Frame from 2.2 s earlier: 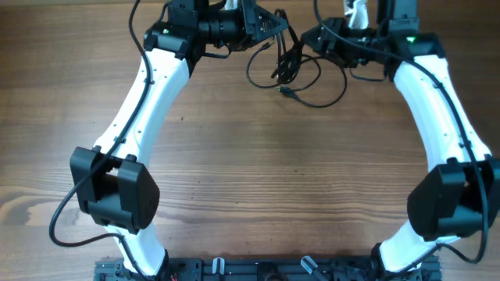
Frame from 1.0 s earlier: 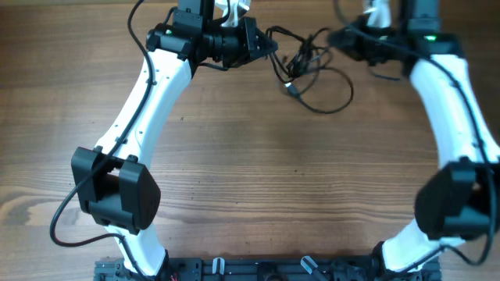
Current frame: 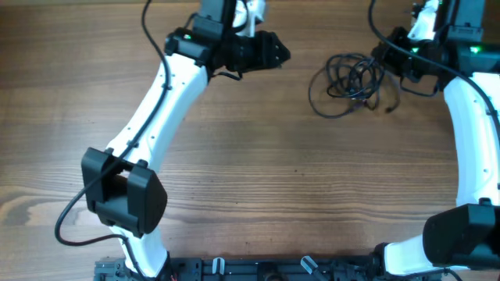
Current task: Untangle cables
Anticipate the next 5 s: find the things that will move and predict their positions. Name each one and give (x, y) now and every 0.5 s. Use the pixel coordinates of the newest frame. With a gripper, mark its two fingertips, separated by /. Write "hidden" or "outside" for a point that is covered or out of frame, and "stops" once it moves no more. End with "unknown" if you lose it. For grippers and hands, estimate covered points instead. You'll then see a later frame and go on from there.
black cable with silver plug: (346, 87) (337, 90) (332, 84) (343, 83) (348, 83) (348, 83) (339, 82) (324, 81) (302, 76) (295, 72) (303, 71)
black USB cable: (362, 81) (353, 82) (355, 76) (362, 76) (364, 76) (364, 76) (353, 77) (334, 79) (313, 79) (306, 80) (330, 81)
thin black cable: (355, 81) (345, 82) (346, 79) (353, 77) (355, 76) (355, 76) (346, 78) (329, 81) (306, 83) (295, 88) (320, 91)
robot's left gripper: (273, 58)/(290, 56) (280, 74)/(298, 71) (268, 58)/(289, 53) (320, 72)/(341, 77) (320, 82)/(345, 88) (319, 78)/(340, 80) (326, 79)/(326, 79) (329, 68)/(329, 68) (307, 43)/(307, 43) (308, 39)/(309, 38) (291, 31)/(292, 31)
robot's right gripper: (371, 53)/(372, 53) (361, 59)/(361, 59) (368, 53)/(393, 67) (398, 59)/(421, 77) (397, 63)/(420, 81) (397, 63)/(420, 81) (397, 63)/(420, 81) (366, 61)/(388, 73) (323, 58)/(340, 64) (311, 53)/(324, 59) (340, 63)/(340, 64)

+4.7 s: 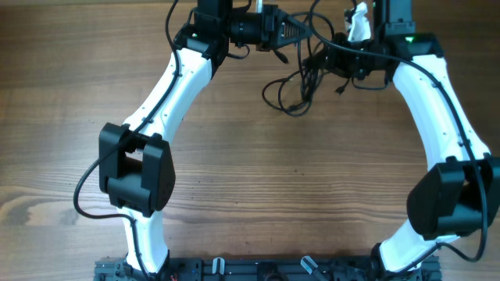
black cable with silver plug: (297, 73) (307, 70) (276, 79) (213, 66) (199, 56) (206, 37) (229, 45) (250, 55) (270, 64) (285, 71) (282, 78)
black USB cable: (306, 82) (345, 80) (349, 71) (386, 80) (335, 80) (302, 84) (291, 92) (282, 90) (274, 86) (267, 83) (268, 83)
thin black cable: (295, 91) (336, 91) (335, 85) (375, 92) (331, 93) (297, 93) (282, 95) (272, 90) (261, 84) (253, 80) (254, 80)
robot's left gripper: (310, 33)/(310, 33) (255, 42)/(255, 42) (201, 58)/(201, 58) (151, 51)/(151, 51) (154, 45)/(154, 45) (166, 3)/(166, 3) (192, 11)/(192, 11) outside (226, 6)/(226, 6) (270, 32)/(270, 33) (279, 42)/(280, 43)
robot's right gripper: (315, 60)/(317, 61) (378, 75)/(378, 76) (374, 70)/(375, 70) (404, 75)/(405, 75) (352, 67)/(353, 68) (315, 66)/(316, 66) (290, 71)/(316, 75) (294, 37)/(320, 36) (293, 18)/(319, 1) (284, 27)/(299, 9) (289, 17)/(289, 17)

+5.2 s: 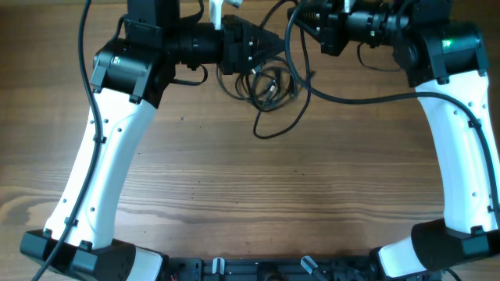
black cable with silver plug: (281, 80) (305, 71) (353, 56) (416, 58) (467, 64) (477, 101) (481, 106) stops
robot's left gripper: (277, 40)/(283, 45) (274, 37)/(284, 45) (274, 36)/(285, 44) (272, 34)/(284, 42) (281, 30)/(296, 37) (285, 25)/(302, 34) (284, 25)/(301, 33) (282, 23)/(299, 31) (254, 48)/(275, 50) (233, 75)/(258, 70) (208, 65)/(229, 60)
robot's right gripper: (290, 16)/(290, 16) (333, 2)/(334, 2) outside (478, 6)/(478, 6) outside outside outside outside (429, 33)/(450, 51) (393, 40)/(420, 55) (392, 44)/(419, 58)

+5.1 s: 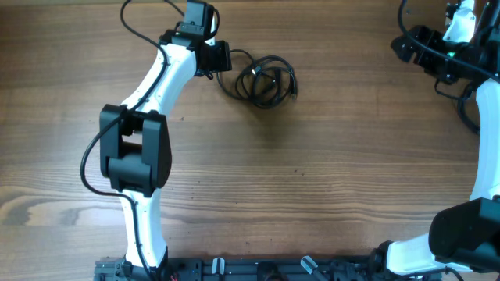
black USB cable: (269, 84) (269, 84) (269, 84) (269, 84) (272, 78) (275, 72) (261, 56) (257, 45) (254, 42) (269, 53) (306, 71)
thin black cable: (254, 80) (254, 80) (254, 80) (255, 77) (262, 67) (270, 53) (260, 39) (257, 30) (251, 29) (262, 35) (291, 43)
robot's left gripper: (210, 64)/(229, 62) (211, 74)/(226, 73) (217, 86)/(223, 85) (223, 72)/(223, 72) (234, 36)/(234, 36) (258, 16)/(258, 16) outside outside outside outside outside
robot's right gripper: (392, 44)/(419, 59) (393, 46)/(421, 61) (393, 48)/(421, 63) (386, 48)/(413, 63) (344, 37)/(366, 45) (305, 38)/(327, 43) (305, 34)/(328, 38) (301, 38)/(323, 41) (275, 42)/(291, 35) (249, 51)/(260, 44) (288, 52)/(289, 53)

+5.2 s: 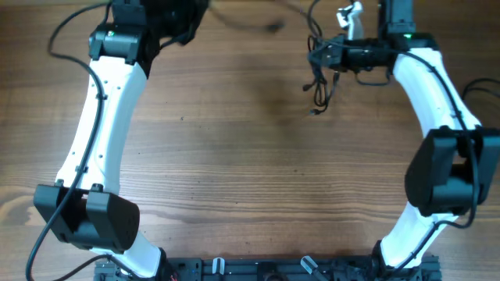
black USB cable: (320, 78) (342, 59) (366, 69) (361, 62) (364, 71) (341, 83) (313, 92) (333, 89) (333, 89) (331, 86) (320, 63)
thin black cable: (303, 47) (273, 64) (262, 72) (212, 73) (261, 106) (284, 127) (275, 129) (280, 125) (280, 125) (279, 124) (276, 122)
robot's left gripper: (205, 3)/(205, 3) (145, 54)/(145, 54) (126, 57)/(126, 57) (67, 74)/(68, 74) (5, 105)/(5, 105) (75, 68)/(75, 68) (145, 53)/(145, 53) (236, 62)/(243, 59) (298, 77)/(318, 74) (316, 91)/(316, 91) (307, 32)/(307, 32)
robot's right gripper: (309, 56)/(310, 56) (365, 37)/(366, 38) (405, 62)/(406, 62) (410, 62)/(411, 63) (422, 71)/(423, 72) (320, 62)/(322, 62) (318, 50)/(344, 61) (369, 53)/(399, 72) (373, 56)/(403, 75) (371, 57)/(401, 75) (352, 53)/(378, 67)

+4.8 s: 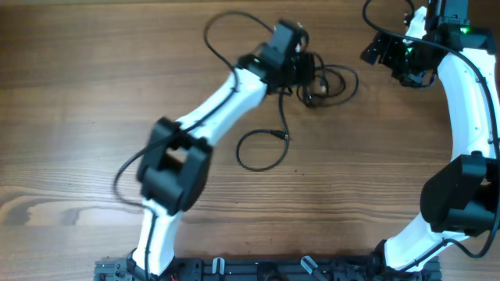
black USB cable: (328, 83) (308, 42) (287, 39) (269, 40) (256, 36) (257, 35) (256, 35) (274, 34) (295, 33) (250, 35) (239, 43)
thin black cable: (278, 123) (275, 121) (277, 124) (266, 127) (264, 127) (264, 127) (264, 127) (271, 124) (280, 120) (266, 124) (262, 122)
robot's left gripper: (313, 69)/(313, 68) (310, 19)/(311, 19) outside outside outside outside outside outside outside outside outside
robot's right gripper: (360, 56)/(389, 72) (339, 49)/(360, 60) (308, 53)/(323, 58) (295, 48)/(310, 53) (292, 46)/(310, 52) (267, 50)/(278, 46) (234, 63)/(241, 54) (264, 49)/(264, 49) (316, 37)/(316, 37) (263, 65)/(282, 57) (262, 60)/(280, 55)

